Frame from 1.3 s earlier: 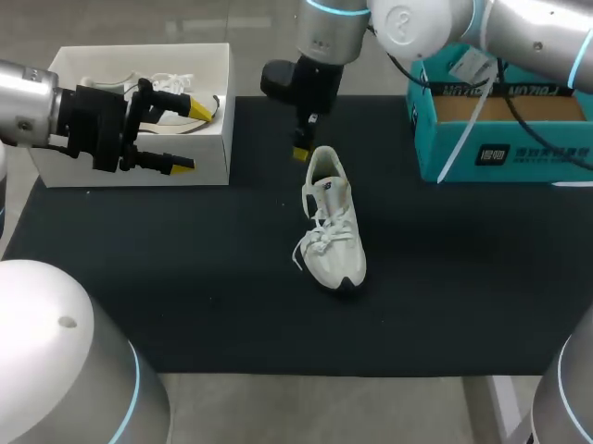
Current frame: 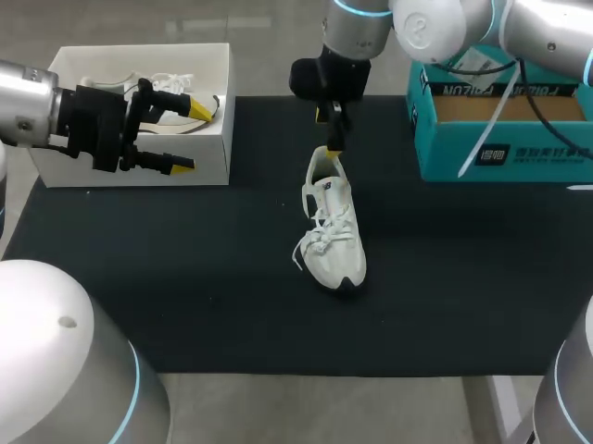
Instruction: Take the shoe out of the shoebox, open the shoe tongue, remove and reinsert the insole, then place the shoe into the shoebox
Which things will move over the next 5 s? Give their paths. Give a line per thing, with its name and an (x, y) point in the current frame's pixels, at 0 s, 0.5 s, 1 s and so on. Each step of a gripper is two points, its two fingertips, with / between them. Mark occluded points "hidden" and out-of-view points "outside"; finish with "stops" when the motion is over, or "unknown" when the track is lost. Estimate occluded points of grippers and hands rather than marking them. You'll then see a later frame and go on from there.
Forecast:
white sneaker with black logo: (333, 220) (333, 220) (333, 220) (333, 220) (333, 216) (334, 212) (352, 181) (379, 141) (392, 123) (410, 120) (461, 114)
robot's right gripper: (331, 156)/(323, 125) (333, 157)/(325, 125) (328, 159)/(331, 125) (329, 167)/(330, 134) (330, 181)/(330, 152) (327, 170)/(328, 163) (329, 139)/(329, 134) (360, 83)/(359, 78) (371, 66)/(371, 61) (379, 68)/(379, 63) (439, 56)/(439, 50)

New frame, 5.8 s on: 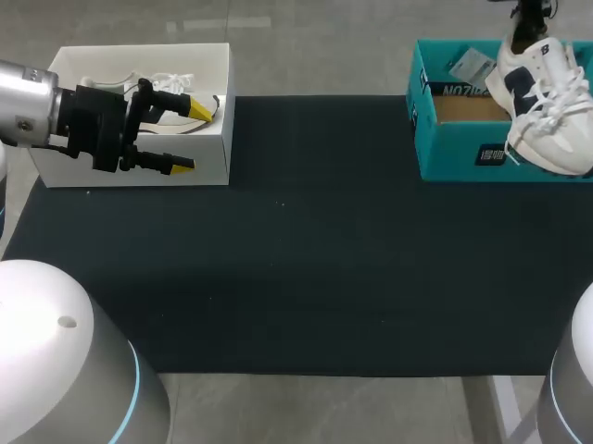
white sneaker with black logo: (549, 106) (565, 105) (589, 103) hidden (587, 80) (574, 67) (560, 50) (550, 63) (540, 76) (535, 90) (530, 107)
robot's right gripper: (519, 50)/(518, 44) (533, 48)/(532, 43) outside outside outside outside outside outside outside outside outside

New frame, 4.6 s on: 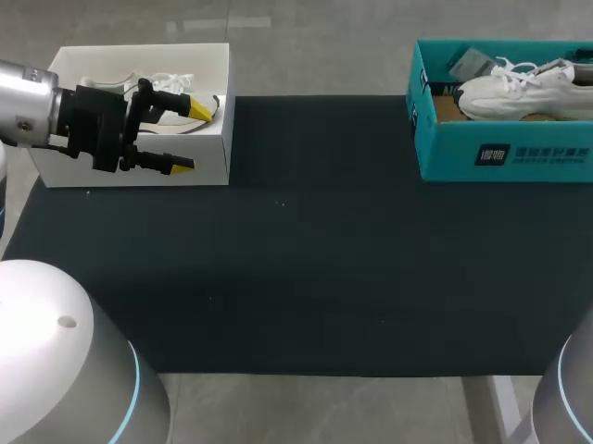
white sneaker with black logo: (534, 94) (529, 111) (525, 121) (524, 128) stops
robot's left gripper: (210, 120)/(195, 163) (210, 120)/(195, 163) (210, 120)/(195, 163) (210, 120)/(195, 163) (210, 120)/(195, 163) (210, 120)/(195, 163) (210, 120)/(195, 163) (210, 120)/(195, 163) (193, 114)/(171, 146) (183, 70)/(150, 93) (162, 49)/(126, 69)
robot's right gripper: outside outside outside (590, 129)/outside (583, 88)/outside (560, 76)/outside (547, 90)/outside (535, 117)/(582, 113) (527, 124)/(574, 115) stops

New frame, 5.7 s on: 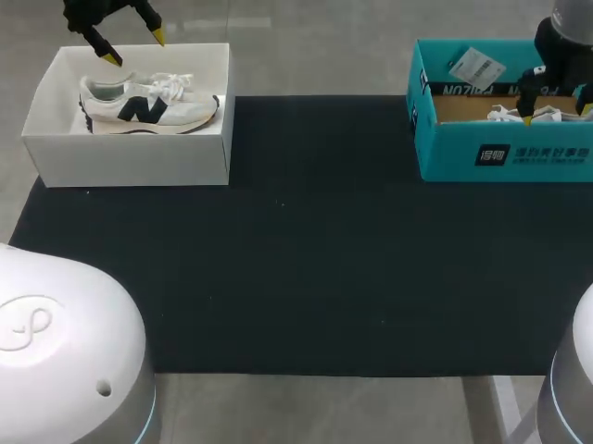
white sneaker with black logo: (148, 105) (148, 105) (148, 105) (148, 105) (148, 105) (148, 105) (148, 105) (148, 102) (147, 93) (144, 70) (142, 40)
robot's left gripper: (161, 45)/(123, 64) (129, 58)/(88, 64) (112, 62)/(72, 64) (107, 69)/(68, 69) (111, 81)/(72, 78) (105, 85)/(81, 84) (96, 94)/(78, 94) (95, 108)/(79, 108) (91, 104)/(85, 104) (84, 77)/(78, 77) (79, 53)/(73, 53)

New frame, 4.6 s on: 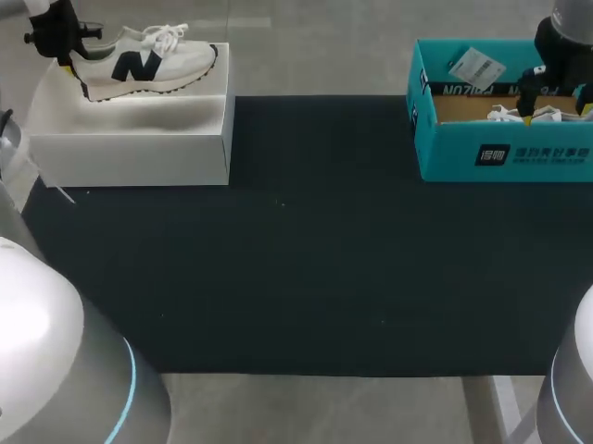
white sneaker with black logo: (144, 64) (142, 34) (158, 52) (173, 69) (189, 87) (215, 130) (252, 162) (277, 182) (299, 199) (310, 198) (333, 209)
robot's left gripper: (83, 73)/(77, 73) (78, 44)/(72, 45) (91, 38)/(85, 39) (100, 73)/(92, 73) (108, 100)/(101, 100) (132, 136)/(124, 136) (165, 164)/(157, 163) (186, 192)/(178, 192) (215, 205)/(208, 205) (227, 200)/(220, 200) (241, 220)/(234, 220)

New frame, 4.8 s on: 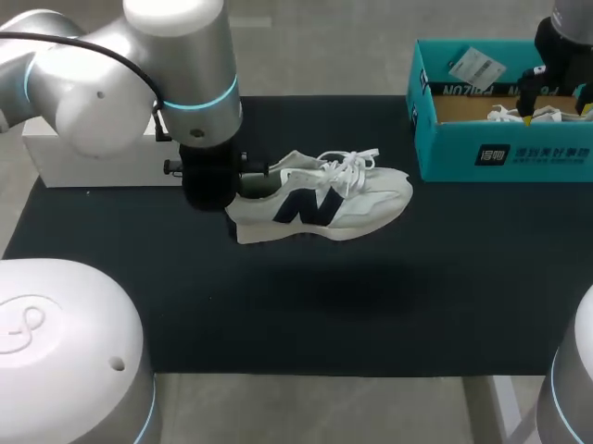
white sneaker with black logo: (317, 197) (350, 222) (357, 225) (356, 243) (355, 261) stops
robot's left gripper: (229, 204)/(221, 204) (261, 226)/(254, 226) (267, 226)/(259, 226) (273, 245)/(266, 245) (275, 256)/(268, 255) (282, 263)/(269, 263) (300, 246)/(254, 256) (275, 219)/(235, 249) (262, 204)/(236, 248) (241, 216)/(232, 263) (245, 227)/(249, 269)

